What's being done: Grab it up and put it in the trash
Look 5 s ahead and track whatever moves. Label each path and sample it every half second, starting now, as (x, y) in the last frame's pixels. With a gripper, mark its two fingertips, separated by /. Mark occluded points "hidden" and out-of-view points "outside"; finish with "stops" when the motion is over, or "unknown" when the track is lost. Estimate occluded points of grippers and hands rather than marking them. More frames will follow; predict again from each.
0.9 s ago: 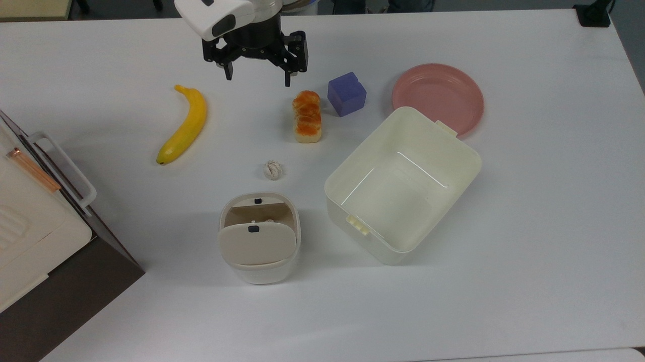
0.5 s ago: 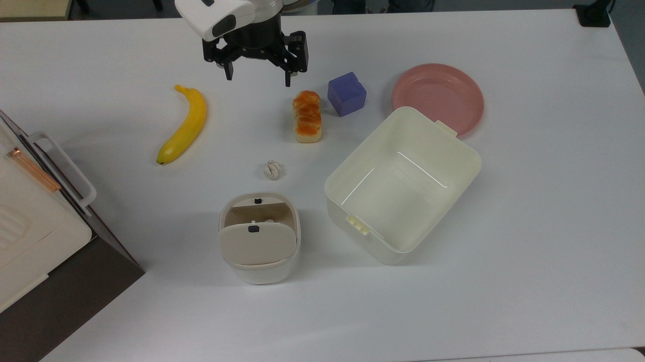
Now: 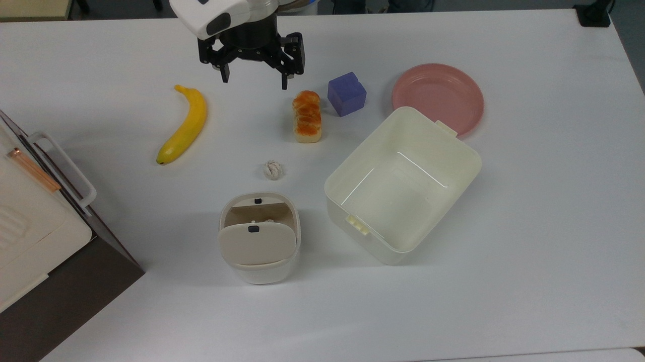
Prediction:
crumpled paper ball: (272, 170) (272, 170) (272, 170) (272, 170) (272, 170) (272, 170) (272, 170) (272, 171) (265, 177) (256, 179) hidden
gripper: (228, 78)/(282, 84) (223, 78)/(277, 84) (226, 80)/(279, 85) (241, 87)/(292, 90) (248, 94)/(299, 96) (232, 137)/(278, 137) (256, 163)/(291, 160) (259, 173)/(281, 171) (261, 176)/(273, 175) (248, 179)/(263, 179) (231, 209)/(252, 211)

